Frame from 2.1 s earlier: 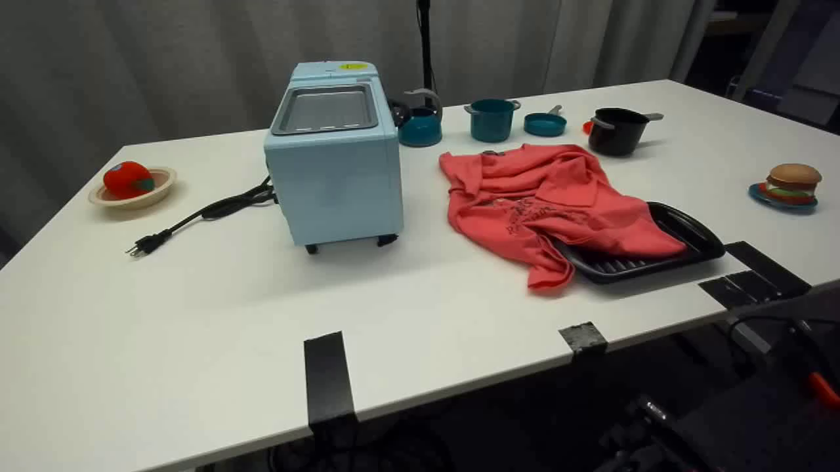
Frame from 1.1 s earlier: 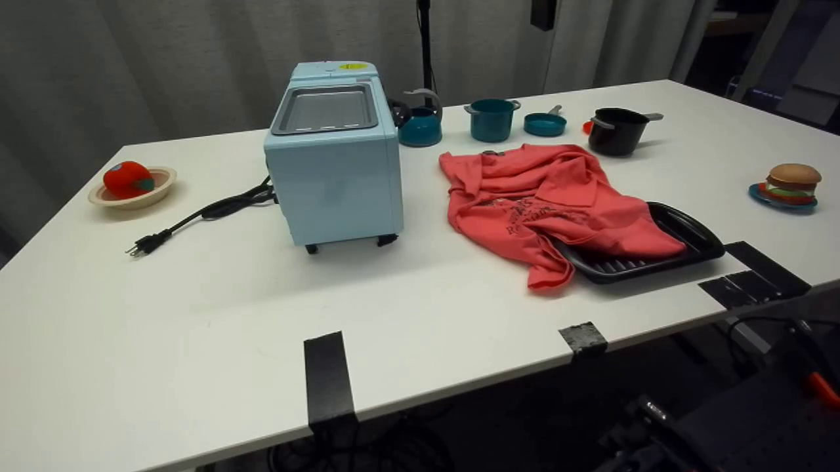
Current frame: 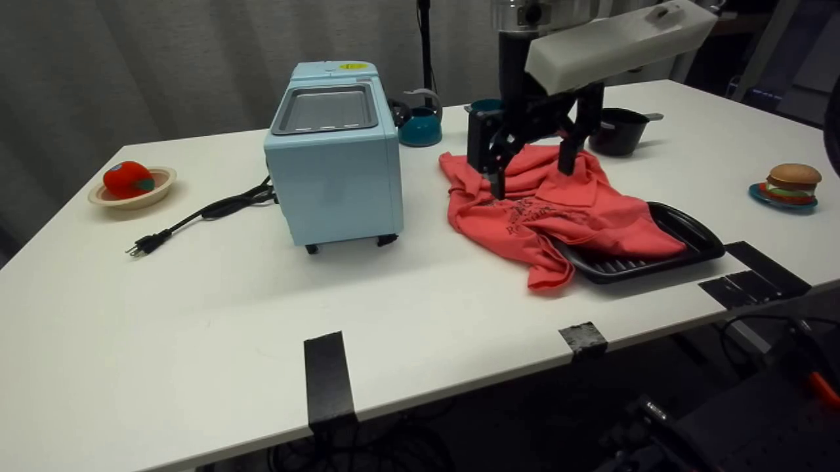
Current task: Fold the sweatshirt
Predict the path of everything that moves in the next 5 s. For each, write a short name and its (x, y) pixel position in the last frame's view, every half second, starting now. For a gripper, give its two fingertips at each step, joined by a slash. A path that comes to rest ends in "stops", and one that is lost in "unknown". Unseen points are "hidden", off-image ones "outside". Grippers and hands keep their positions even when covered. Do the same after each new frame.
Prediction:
red sweatshirt: (549, 207) (549, 207) (549, 207) (549, 207) (549, 207) (549, 207) (549, 205) (549, 199) (547, 191) (541, 181) (534, 178)
black robot gripper: (499, 199)/(566, 174) (512, 221)/(577, 194) (506, 268)/(566, 241) (508, 276)/(558, 254) (511, 278)/(550, 261) (515, 277)/(543, 266) (526, 247)/(540, 241) (520, 193)/(530, 192) (501, 139)/(510, 139) (478, 115)/(485, 116) (466, 112)/(480, 115)

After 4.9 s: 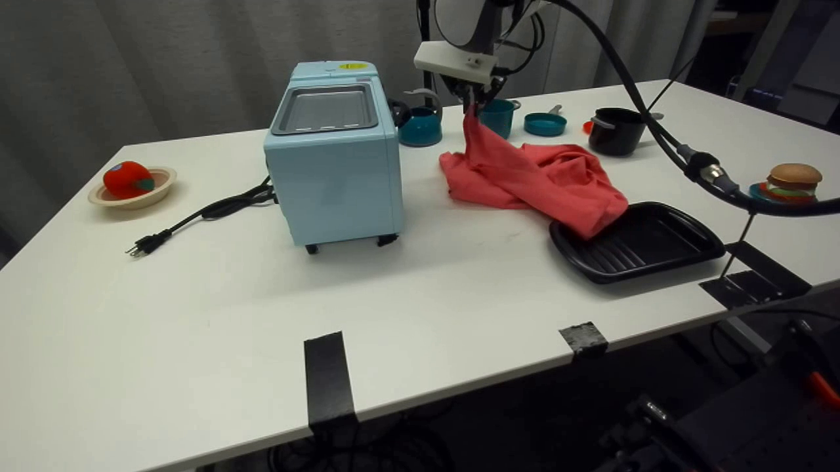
black robot gripper: (469, 109)/(475, 110) (459, 121)/(495, 129) (490, 152)/(536, 151) (524, 184)/(580, 174) (556, 206)/(614, 195) (575, 215)/(623, 206) (585, 212)/(609, 207) (586, 194)/(593, 191) (575, 162)/(583, 160) (564, 130)/(572, 128) (559, 109)/(582, 109)

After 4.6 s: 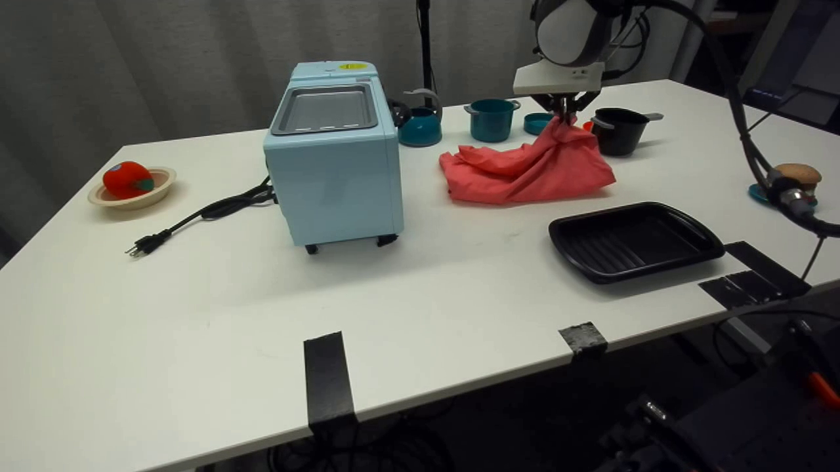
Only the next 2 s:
black robot gripper: (562, 123)/(570, 122) (558, 106)/(585, 106) (554, 89)/(600, 90) (556, 67)/(608, 69) (558, 44)/(615, 47)

